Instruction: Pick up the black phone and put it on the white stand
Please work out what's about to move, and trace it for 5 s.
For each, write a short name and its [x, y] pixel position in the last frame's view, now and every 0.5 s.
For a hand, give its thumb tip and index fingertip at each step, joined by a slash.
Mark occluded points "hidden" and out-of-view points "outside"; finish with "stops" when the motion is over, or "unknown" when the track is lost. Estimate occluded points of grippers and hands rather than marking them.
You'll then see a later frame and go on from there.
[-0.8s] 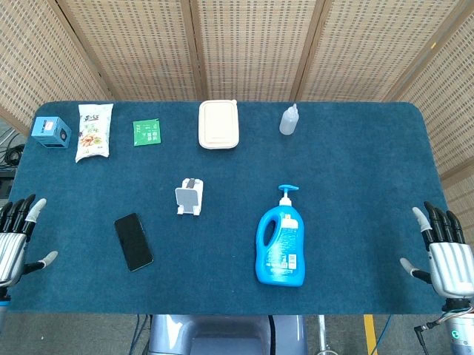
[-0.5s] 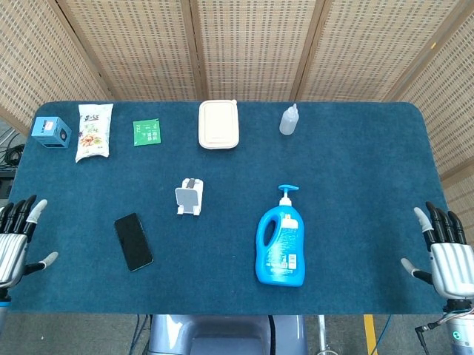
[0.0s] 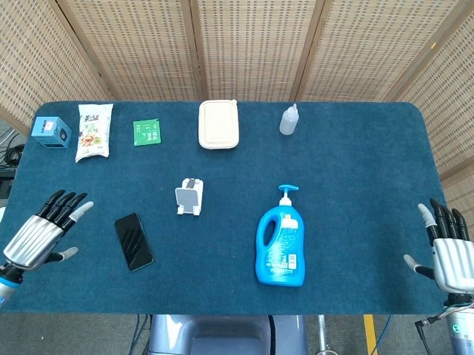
black phone: [133, 242] [133, 242] [133, 242] [133, 242] [133, 242] [132, 246] [146, 224] [160, 200] [174, 185] [182, 184] [185, 186]
left robot hand: [77, 249]/[93, 203] [95, 249]/[124, 216] [107, 248]/[145, 224] [111, 247]/[149, 225] [115, 249]/[151, 230] [116, 251]/[144, 235] [132, 226]/[158, 213] [148, 200]/[175, 198] [160, 184]/[190, 197] [166, 180]/[198, 197] [168, 182]/[202, 199]
right robot hand: [405, 256]/[419, 205] [410, 252]/[426, 201] [413, 248]/[431, 198] [414, 247]/[432, 197] [415, 247]/[433, 197] [416, 247]/[434, 197] [416, 247]/[434, 197] [416, 248]/[435, 197] [416, 248]/[435, 197] [417, 248]/[436, 197] [419, 248]/[441, 197]

